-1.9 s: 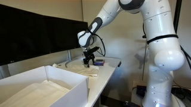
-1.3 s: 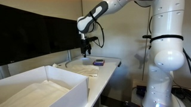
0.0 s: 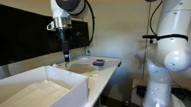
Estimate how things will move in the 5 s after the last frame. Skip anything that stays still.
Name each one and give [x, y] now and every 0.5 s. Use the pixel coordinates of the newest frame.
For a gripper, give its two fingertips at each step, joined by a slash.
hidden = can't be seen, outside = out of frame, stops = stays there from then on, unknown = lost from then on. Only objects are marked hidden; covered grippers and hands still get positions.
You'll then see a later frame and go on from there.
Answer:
gripper: [67, 59]/[67, 62] [49, 70]/[38, 79] [46, 74]/[29, 84] [49, 75]/[33, 84] [50, 80]/[35, 90] [45, 81]/[30, 90] [43, 80]/[27, 88] [45, 82]/[30, 90] [44, 86]/[28, 96] [41, 86]/[24, 96] [39, 87]/[21, 97]

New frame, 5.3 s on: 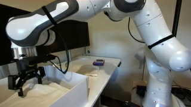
folded white cloth: [33, 97] [34, 97] [34, 97] [33, 98] [32, 98] [26, 97] [21, 92] [20, 82] [23, 66] [40, 51] [61, 45]
gripper: [40, 86]/[22, 95] [45, 82]/[29, 91] [44, 90]/[27, 99] [37, 91]/[25, 97] [29, 93]/[24, 96] [19, 93]/[14, 95] [7, 82]/[1, 83] [8, 66]/[1, 66] [15, 46]/[9, 45] [35, 35]/[31, 34] [60, 35]/[59, 34]

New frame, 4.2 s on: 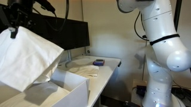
folded white cloth: [26, 58] [49, 47] [70, 45] [78, 46] [81, 48] [82, 53] [84, 60] [86, 64] [88, 66] [90, 67] [92, 67]
gripper: [20, 40]/[15, 39] [46, 35]/[43, 33] [68, 35]/[67, 34] [79, 38]/[78, 37] [79, 39]/[78, 38] [80, 45]/[79, 44] [82, 52]/[81, 52] [83, 57]/[82, 57] [85, 58]/[84, 58] [89, 59]/[88, 59] [91, 63]/[89, 63]

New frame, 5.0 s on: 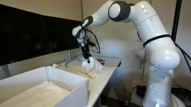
folded white cloth: [92, 67] [92, 68] [90, 68] [85, 66] [80, 63] [81, 65] stops
gripper: [91, 63]/[89, 63] [92, 63]/[89, 64] [88, 65]/[87, 66] [83, 65]/[82, 65] [77, 57]/[76, 56] [80, 63]/[79, 63] [82, 66]/[79, 65] [86, 57]/[81, 55] [94, 56]/[92, 52] [95, 58]/[95, 53] [88, 65]/[88, 62]

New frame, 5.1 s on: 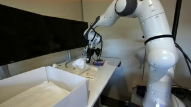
folded white cloth: [81, 66] [78, 67] [78, 66] [78, 66] [78, 66] [78, 66] [78, 67] [80, 67] [85, 67] [88, 68] [88, 68]
gripper: [87, 66]/[87, 64] [84, 67]/[83, 66] [87, 62]/[87, 61] [91, 61]/[91, 60] [89, 62]/[88, 61] [85, 62]/[84, 62] [83, 65]/[83, 65] [85, 64]/[85, 64] [91, 62]/[91, 62] [95, 63]/[95, 63] [95, 64]/[94, 63]

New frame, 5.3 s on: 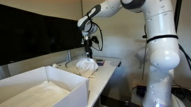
folded white cloth: [87, 67] [88, 68] [88, 69] [88, 69] [88, 69] [88, 69] [86, 68] [83, 66] [82, 67] stops
gripper: [92, 59]/[89, 58] [90, 57]/[86, 55] [91, 62]/[86, 61] [91, 60]/[86, 59] [91, 62]/[87, 62] [88, 65]/[83, 64] [86, 65]/[83, 64] [79, 62]/[78, 61] [77, 62]/[76, 61] [79, 65]/[78, 65] [82, 62]/[79, 61]

